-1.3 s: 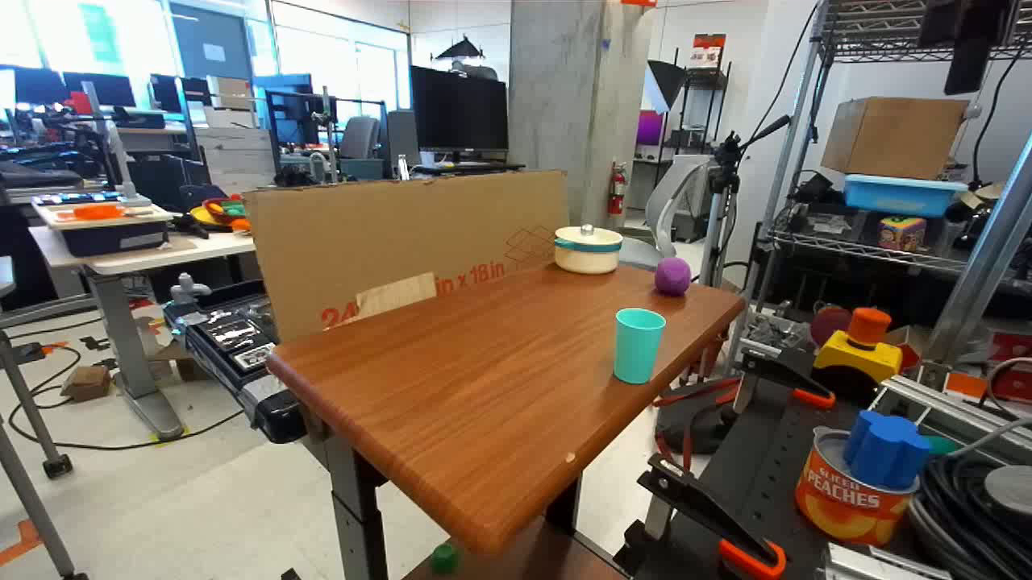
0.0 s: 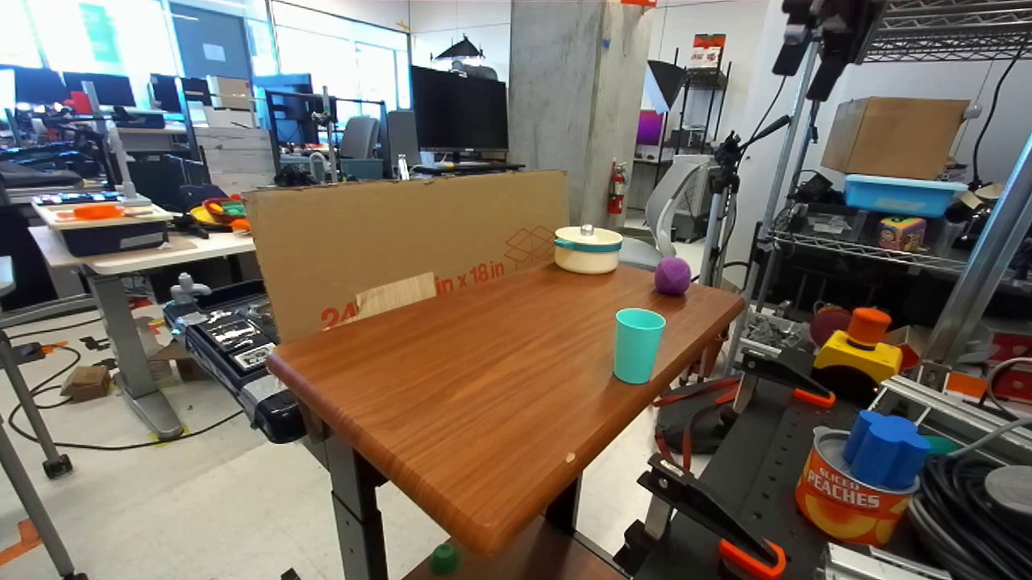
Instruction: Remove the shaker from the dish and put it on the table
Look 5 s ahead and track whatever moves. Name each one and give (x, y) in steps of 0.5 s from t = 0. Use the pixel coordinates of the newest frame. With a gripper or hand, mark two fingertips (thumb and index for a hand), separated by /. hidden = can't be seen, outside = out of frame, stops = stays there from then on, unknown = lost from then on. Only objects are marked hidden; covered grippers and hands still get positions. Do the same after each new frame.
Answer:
white shaker with silver cap: (587, 248) (587, 248) (587, 248) (587, 248) (587, 248) (587, 248) (587, 248) (584, 240) (570, 198) (556, 156) (548, 237)
human hand: outside (1016, 296)/(990, 313) (995, 316)/(973, 336) (988, 330)/(967, 350) outside outside outside outside outside (1024, 314)/(1006, 327) (976, 358)/(947, 379)
gripper: (816, 100)/(785, 77) (739, 142)/(703, 136) (700, 151)/(663, 147) (670, 177)/(633, 176) (635, 199)/(598, 199) (616, 219)/(578, 221) (604, 235)/(574, 238) (597, 242)/(585, 244) (589, 193)/(577, 195) (564, 145)/(550, 144) (556, 232)/(542, 234)

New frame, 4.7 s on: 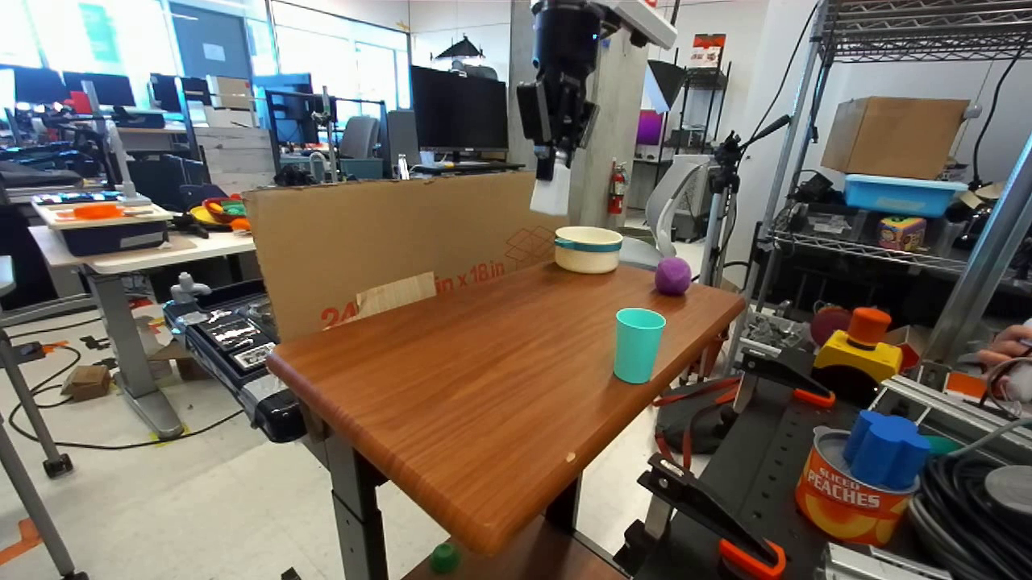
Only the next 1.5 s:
white shaker with silver cap: (552, 185) (543, 259) (537, 287) (536, 287)
human hand: (1003, 333)/(974, 356) (974, 363)/(948, 384) (972, 371)/(950, 390) outside
gripper: (559, 183)/(545, 182) (550, 263)/(537, 267) (545, 279)/(526, 285) (557, 222)/(515, 227)

